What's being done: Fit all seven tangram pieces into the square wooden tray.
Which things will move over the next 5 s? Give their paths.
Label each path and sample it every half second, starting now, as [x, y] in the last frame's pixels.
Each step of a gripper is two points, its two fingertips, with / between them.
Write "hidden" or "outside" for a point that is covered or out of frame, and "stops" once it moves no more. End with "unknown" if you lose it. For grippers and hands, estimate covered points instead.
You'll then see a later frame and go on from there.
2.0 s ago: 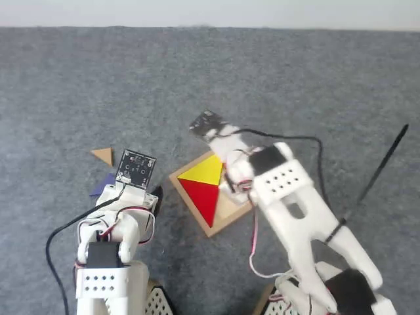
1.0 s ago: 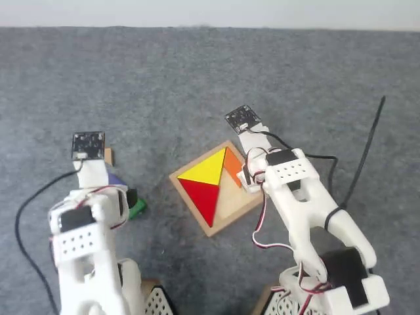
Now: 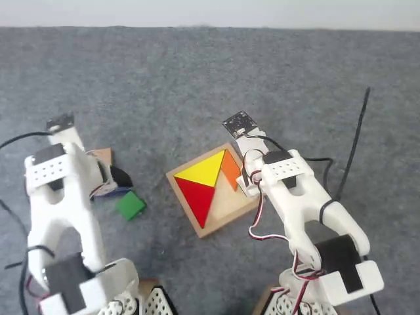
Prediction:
blue triangle piece: [110, 186] [110, 186] [110, 186] [109, 189] [108, 194] [108, 198] [108, 198] [108, 198] [107, 199] [106, 202] [108, 203]
green square piece: [131, 205] [131, 205] [131, 205] [131, 211] [132, 217] [133, 222] [133, 222] [133, 222] [133, 222] [134, 224] [135, 227]
left gripper: [84, 196]/[132, 184] [83, 199]/[128, 179] [82, 196]/[123, 172] [82, 196]/[120, 182] [82, 196]/[118, 197] [79, 200]/[115, 211] [66, 222]/[109, 220] [67, 185]/[112, 171] [88, 181]/[136, 169] [82, 197]/[123, 194] [88, 197]/[119, 214]

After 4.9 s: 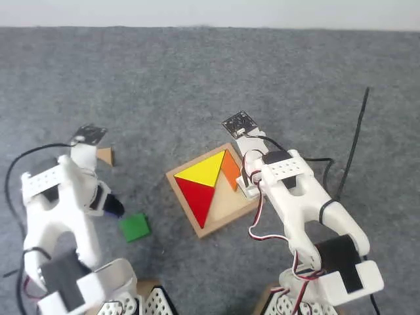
blue triangle piece: [108, 203] [108, 203] [108, 203] [108, 203] [108, 203] [108, 203] [108, 203] [108, 204] [110, 205] [113, 211] [114, 212]
left gripper: [85, 201]/[123, 213] [98, 181]/[100, 222] [105, 180]/[94, 218] [106, 181]/[95, 219] [107, 182]/[96, 220] [107, 183]/[99, 222] [107, 185]/[100, 222] [107, 187]/[103, 219] [108, 190]/[104, 215] [113, 181]/[113, 208] [111, 183]/[117, 212]

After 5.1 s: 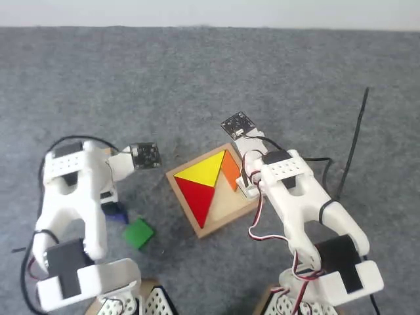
blue triangle piece: [114, 212] [111, 225] [110, 233] [113, 230] [118, 226] [118, 226] [118, 226] [118, 226] [118, 226] [118, 226] [120, 222]
left gripper: [110, 184]/[117, 214] [105, 185]/[109, 216] [97, 190]/[102, 222] [100, 210]/[107, 239] [95, 214]/[114, 235] [92, 217]/[120, 231] [90, 220]/[123, 229] [97, 218]/[131, 223] [96, 211]/[121, 234] [105, 210]/[107, 246] [113, 208]/[118, 235]

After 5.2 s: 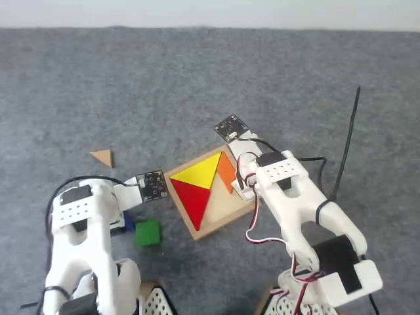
blue triangle piece: [121, 221] [111, 211] [115, 207] [116, 209] [115, 212] [112, 219] [109, 226] [108, 226] stops
left gripper: [115, 207]/[123, 231] [109, 190]/[133, 208] [104, 187]/[134, 196] [100, 192]/[132, 195] [98, 202]/[133, 202] [94, 217]/[131, 213] [91, 233]/[130, 224] [92, 234]/[126, 225] [93, 235]/[123, 226] [89, 223]/[116, 215] [90, 228]/[122, 223]

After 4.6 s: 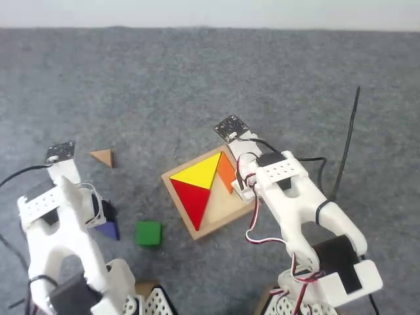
left gripper: [89, 223]/[116, 215] [91, 230]/[123, 225] [91, 228]/[122, 225] [89, 224]/[123, 224] [88, 219]/[124, 222] [91, 222]/[126, 227] [95, 222]/[122, 228] [95, 222]/[122, 228] [96, 222]/[120, 227] [96, 218]/[117, 221] [97, 218]/[117, 220]

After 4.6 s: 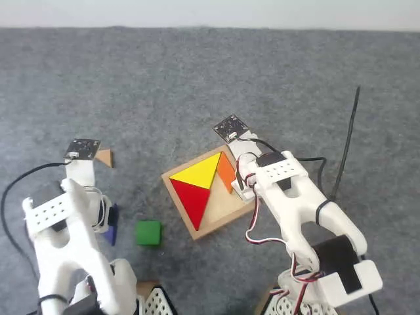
blue triangle piece: [107, 224] [107, 220] [107, 217] [107, 214] hidden hidden hidden hidden hidden hidden hidden
square wooden tray: [211, 192] [211, 192] [211, 192] [211, 192] [211, 192] [211, 192] [211, 191] [215, 190] [219, 190] stops
red triangle piece: [192, 200] [192, 200] [192, 200] [192, 200] [192, 200] [192, 200] [193, 200] [197, 200] [202, 199] stops
left gripper: [96, 217]/[116, 219] [97, 218]/[117, 221] [98, 219]/[118, 222] [103, 219]/[123, 222] [128, 209]/[148, 213] [153, 199]/[172, 204] [177, 190]/[197, 196] [199, 185]/[218, 190] [220, 179]/[240, 183] [233, 176]/[254, 180] [232, 178]/[252, 181]
right gripper: [243, 182]/[253, 177] [243, 182]/[253, 177] [243, 182]/[253, 177] [243, 182]/[253, 177] [243, 182]/[253, 177] [243, 182]/[253, 177] [247, 181]/[257, 176] [267, 176]/[277, 173] [287, 172]/[298, 170] [297, 171]/[307, 170] [294, 171]/[305, 170]

